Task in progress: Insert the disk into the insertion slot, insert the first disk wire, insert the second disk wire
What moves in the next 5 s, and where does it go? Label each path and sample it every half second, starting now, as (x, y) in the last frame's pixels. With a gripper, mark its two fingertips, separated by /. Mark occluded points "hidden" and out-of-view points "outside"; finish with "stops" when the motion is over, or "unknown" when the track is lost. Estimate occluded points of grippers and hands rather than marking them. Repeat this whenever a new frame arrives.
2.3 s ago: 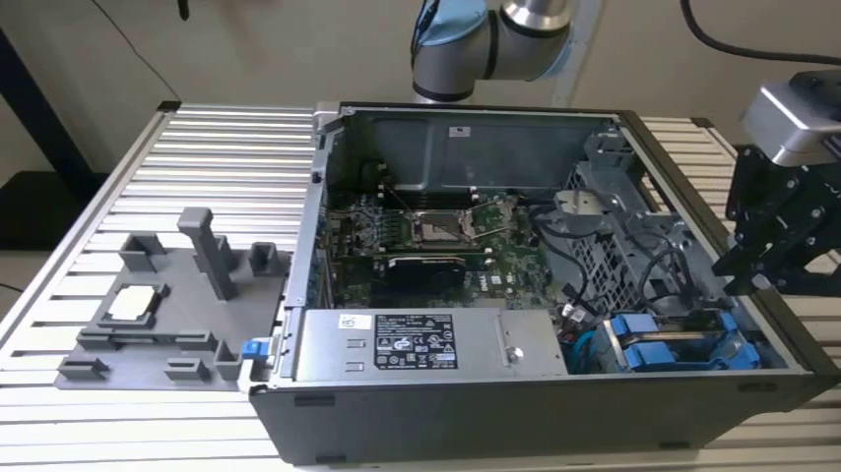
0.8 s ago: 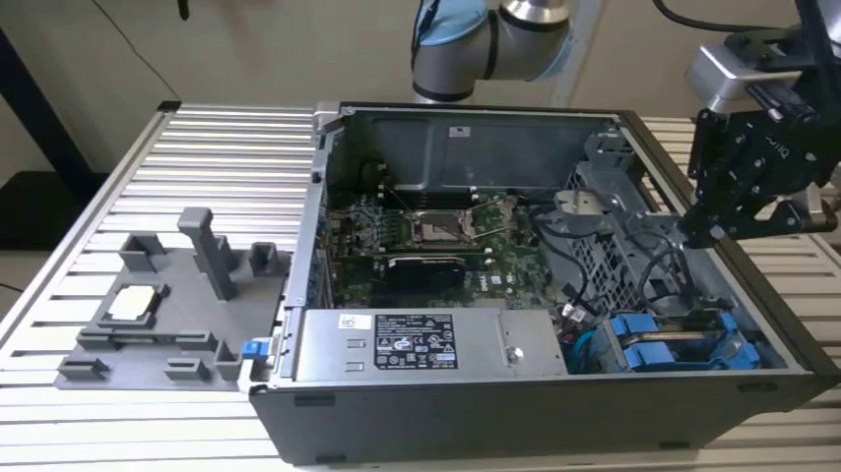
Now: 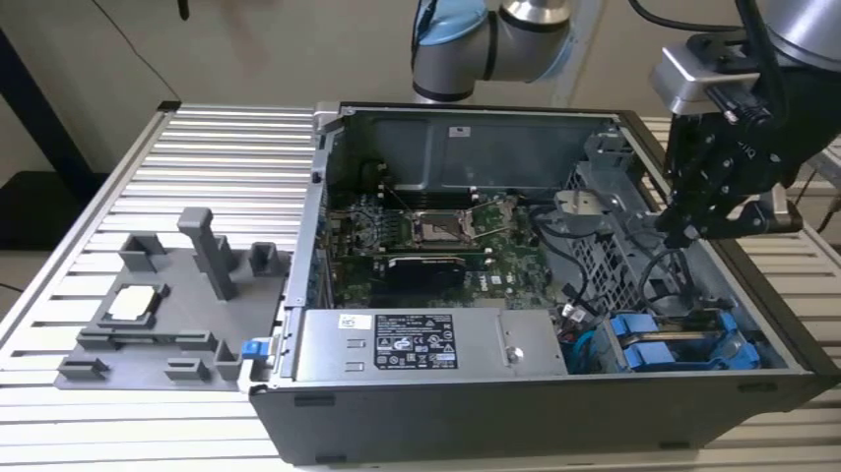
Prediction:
gripper: (668, 227)/(677, 242) (658, 224)/(666, 238) (653, 217)/(660, 232) (648, 217)/(656, 232) (633, 218)/(641, 233) (618, 220)/(626, 235) (608, 223)/(616, 238) (599, 226)/(607, 241) stops

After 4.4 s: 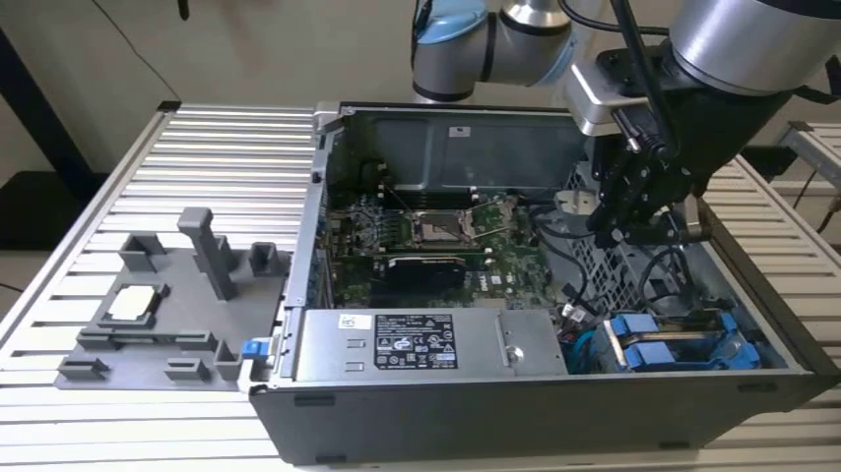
black disk cable: (568, 235) (568, 235) (568, 235) (568, 235) (568, 235) (570, 237) (573, 242) (576, 246) (583, 248) (589, 249) (596, 250)
gripper: (598, 228)/(606, 242) (599, 229)/(605, 241) (600, 232)/(604, 238) (601, 232)/(603, 238) (601, 232)/(603, 238) (602, 234)/(605, 240) (608, 244)/(611, 249) (615, 253)/(618, 258) (624, 263)/(628, 269) (636, 273)/(639, 278) (648, 279)/(652, 285)

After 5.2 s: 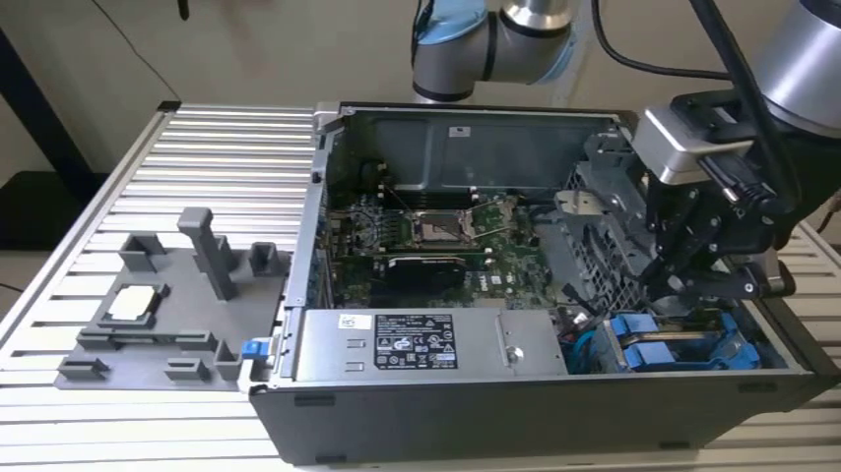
black disk cable: (599, 250) (610, 252) (617, 254) (623, 257) (626, 259) (626, 261) (626, 263) (626, 264) stops
gripper: (654, 281)/(658, 287) (664, 285)/(669, 291) (673, 290)/(677, 297) (678, 297)/(682, 304) (678, 298)/(682, 305) (679, 299)/(683, 305) (680, 300)/(684, 307) stops

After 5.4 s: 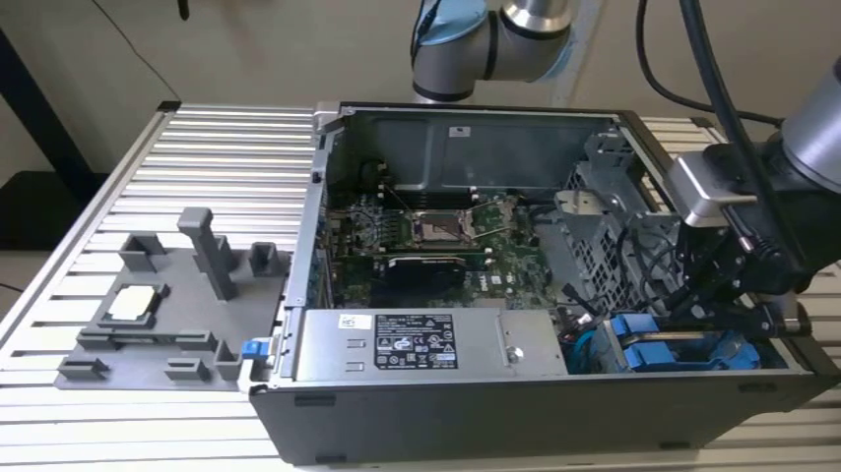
black disk cable: (628, 270) (628, 270) (628, 269) (626, 265) (625, 261) (623, 257) (612, 251) (594, 243) (586, 240) stops
gripper: (681, 308)/(684, 314) (680, 309)/(683, 315) (679, 308)/(683, 316) (681, 301)/(689, 315) (685, 297)/(692, 311) (688, 293)/(695, 308) (691, 289)/(699, 303) (704, 271)/(713, 286) (704, 265)/(712, 279) (694, 258)/(702, 272) (671, 247)/(679, 261)

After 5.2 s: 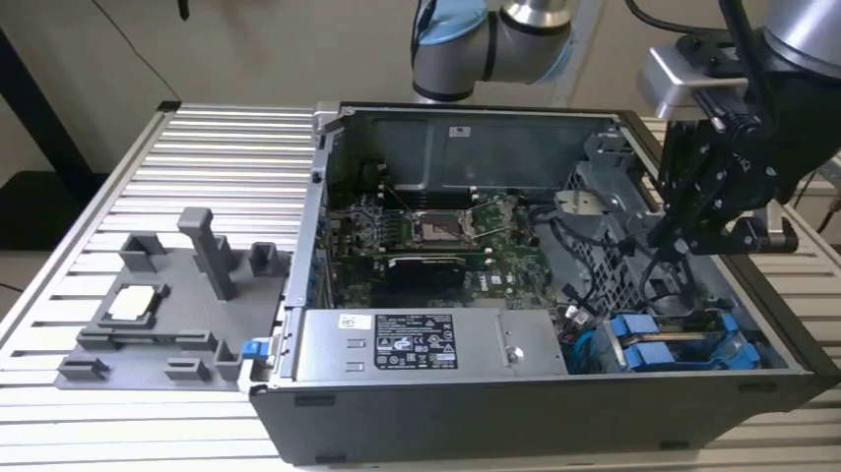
gripper: (662, 243)/(669, 257) (646, 233)/(652, 246) (641, 230)/(647, 243) (633, 229)/(640, 241) (628, 233)/(635, 245) (620, 235)/(629, 249) (622, 233)/(634, 252) (614, 235)/(626, 253) stops

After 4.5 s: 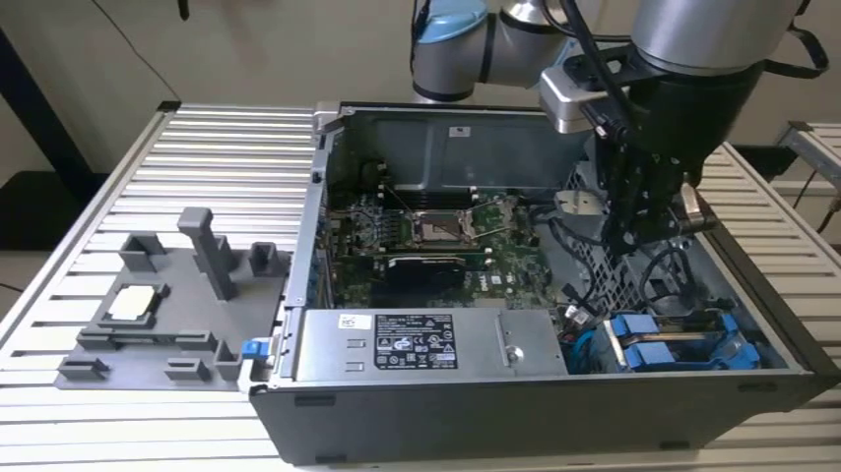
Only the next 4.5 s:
black disk cable: (581, 239) (581, 239) (582, 236) (583, 235) (583, 236) (587, 241) (591, 244) (597, 246) (606, 250) (616, 254)
gripper: (613, 235)/(624, 252) (615, 239)/(621, 249) (615, 240)/(621, 248) (616, 242)/(620, 247) (618, 245)/(621, 250) (623, 254)/(626, 259) (630, 264)/(633, 270) (639, 275)/(643, 281) (654, 283)/(658, 289) (671, 289)/(675, 295)

